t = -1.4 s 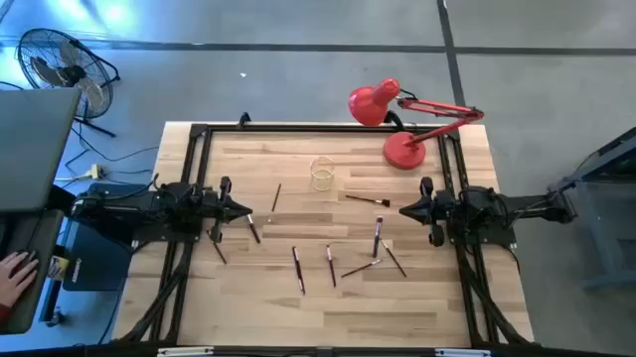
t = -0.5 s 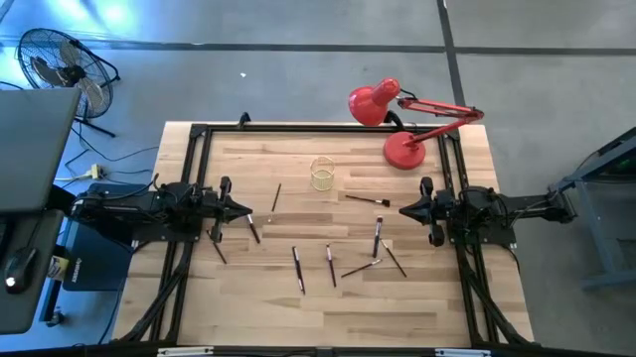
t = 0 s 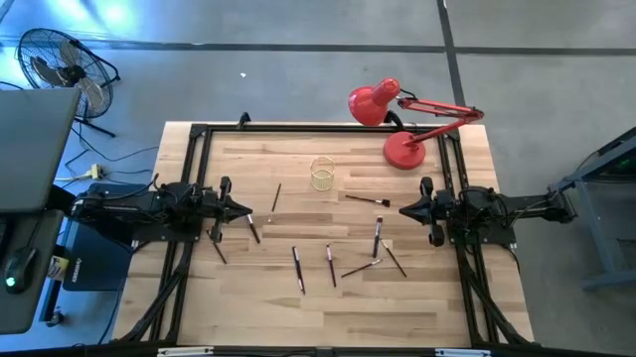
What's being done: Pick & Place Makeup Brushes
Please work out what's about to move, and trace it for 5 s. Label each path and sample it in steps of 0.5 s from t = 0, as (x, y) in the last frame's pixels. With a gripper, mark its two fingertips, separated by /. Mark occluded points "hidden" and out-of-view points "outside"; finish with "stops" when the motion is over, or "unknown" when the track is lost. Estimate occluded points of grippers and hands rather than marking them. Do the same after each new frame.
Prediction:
robot's left gripper: (252, 213)/(252, 213) (252, 213)/(252, 213) (252, 214)/(252, 214) (249, 196)/(249, 196) (259, 182)/(259, 182) (285, 185)/(285, 185) (288, 183)/(288, 183) (268, 199)/(271, 201) (266, 216)/(273, 218) stops

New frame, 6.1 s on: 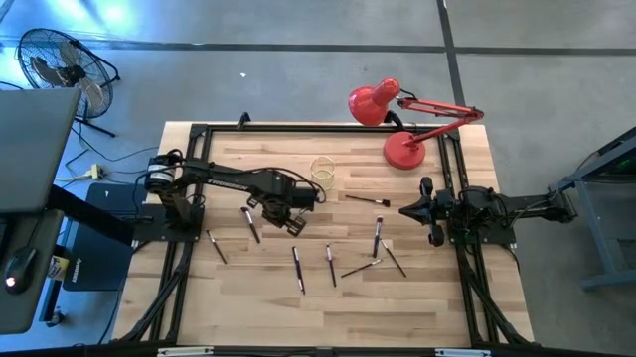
thin black makeup brush: hidden (301, 235) (312, 231) (314, 217) (316, 208) (318, 211) (320, 216) (323, 220) (326, 221) (330, 221) (335, 221)
robot's left gripper: (278, 224)/(278, 224) (283, 246)/(283, 246) (298, 250)/(298, 250) (298, 229)/(298, 229) (298, 219)/(298, 219) (299, 224)/(299, 224) (301, 230)/(301, 230) (306, 232)/(306, 232) (307, 232)/(308, 233) (310, 229)/(312, 232) (306, 216)/(309, 220)
robot's right gripper: (400, 212)/(400, 212) (400, 212)/(400, 211) (399, 211)/(399, 211) (384, 209)/(384, 209) (340, 216)/(340, 216) (318, 225)/(317, 223) (326, 222)/(325, 218) (326, 221)/(326, 220) (327, 222)/(327, 221) (328, 222)/(328, 222) (334, 222)/(334, 222)

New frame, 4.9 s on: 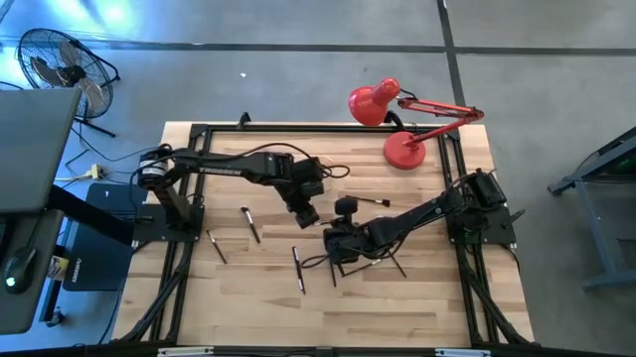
thin black makeup brush: (333, 221) (342, 222) (340, 199) (328, 166) (322, 165) (321, 172) stops
robot's left gripper: (311, 219)/(313, 224) (276, 208)/(279, 213) (267, 223)/(270, 227) (270, 218)/(273, 221) (271, 215)/(275, 217) (271, 213)/(275, 216) (278, 213)/(279, 214) (281, 211)/(281, 211) (279, 219)/(279, 219) stops
robot's right gripper: (333, 222)/(333, 222) (348, 223)/(348, 223) (338, 196)/(338, 195) (326, 153)/(326, 153) (322, 160)/(322, 158) (321, 160)/(322, 158) (334, 174)/(334, 174) (367, 212)/(367, 212) (377, 236)/(377, 236) (379, 231)/(383, 230) (372, 230)/(373, 229)

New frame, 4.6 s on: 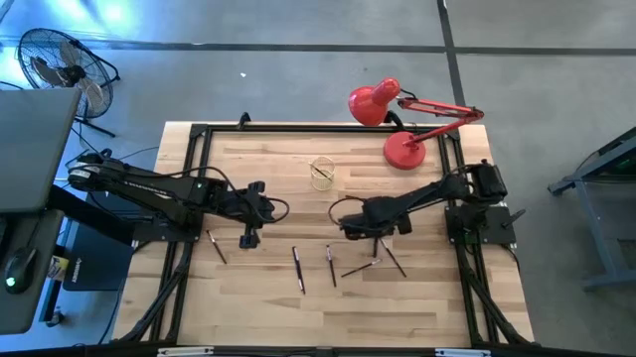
thick black makeup brush: (378, 237) (377, 236) (345, 190) (334, 167) (326, 161) (324, 170) stops
robot's left gripper: (275, 222)/(275, 222) (277, 219)/(277, 220) (278, 210)/(278, 210) (286, 205)/(286, 205) (289, 208)/(289, 208) (288, 207)/(288, 207) (283, 212)/(283, 212) (284, 227)/(284, 227) (296, 237)/(296, 237) stops
robot's right gripper: (375, 232)/(380, 231) (367, 227)/(369, 226) (340, 189)/(341, 188) (333, 157)/(333, 155) (323, 155)/(324, 152) (323, 156)/(324, 152) (331, 176)/(331, 176) (343, 213)/(343, 213) (345, 223)/(345, 223) stops

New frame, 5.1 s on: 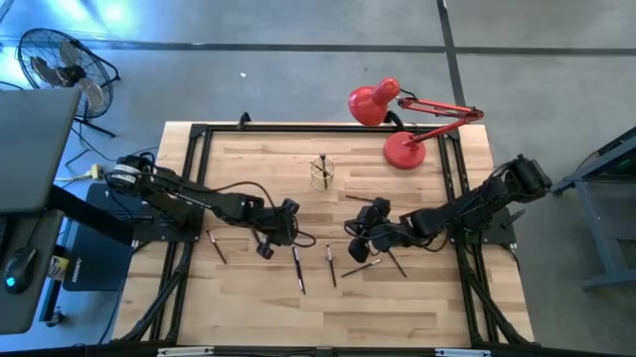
slim black makeup brush: (297, 268) (297, 268) (297, 268) (297, 268) (297, 268) hidden hidden hidden hidden (317, 269) (317, 269)
slim black makeup brush: (300, 274) (300, 274) (300, 274) (300, 274) hidden hidden hidden hidden hidden (330, 273) (331, 273)
black makeup brush with silver band: (331, 266) (331, 266) (331, 266) (331, 266) (331, 266) (331, 266) (331, 266) (331, 266) (331, 266) (354, 276) (358, 286)
fine-tipped makeup brush: (362, 268) (362, 268) (362, 268) (362, 268) (362, 268) (362, 268) (362, 268) (362, 268) (362, 268) (364, 275) (370, 289)
robot's left gripper: (297, 233)/(294, 238) (295, 240)/(293, 244) (292, 243)/(294, 246) (297, 257)/(298, 258) (288, 274)/(288, 274) (303, 273)/(307, 274) (302, 279)/(307, 280) (297, 280)/(302, 280) (296, 284)/(301, 284) (301, 289)/(305, 289) (300, 286)/(301, 286)
robot's right gripper: (346, 224)/(346, 224) (345, 224)/(345, 224) (348, 223)/(348, 223) (346, 227)/(346, 227) (346, 226)/(346, 226) (346, 231)/(346, 231) (347, 233)/(347, 233) (347, 234)/(347, 234) (347, 235)/(347, 235) (348, 235)/(348, 235) (350, 244)/(350, 244)

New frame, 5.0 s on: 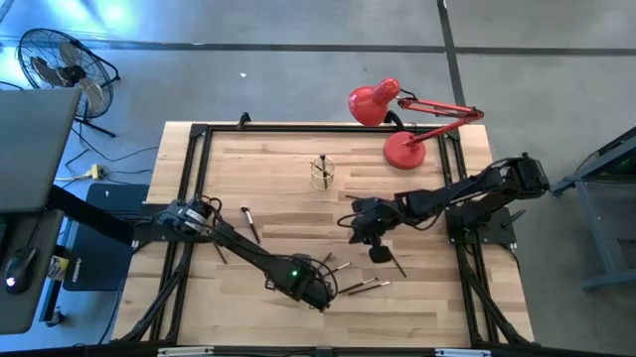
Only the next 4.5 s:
slim black makeup brush: (317, 269) (317, 270) (314, 261) (310, 249) (311, 247) (317, 248) hidden hidden hidden hidden
robot's left gripper: (300, 286)/(301, 286) (301, 285)/(301, 285) (302, 282)/(302, 282) (299, 265)/(299, 265) (303, 265)/(303, 265) (316, 267)/(316, 267) (323, 269)/(323, 269) (330, 269)/(330, 269) (331, 270)/(331, 270) (324, 267)/(324, 267)
robot's right gripper: (350, 244)/(350, 244) (347, 255)/(344, 251) (340, 248)/(337, 244) (338, 228)/(336, 221) (348, 220)/(347, 217) (341, 244)/(337, 238) (332, 251)/(328, 245) (335, 251)/(332, 246) (333, 245)/(333, 244) (333, 243)/(333, 242)

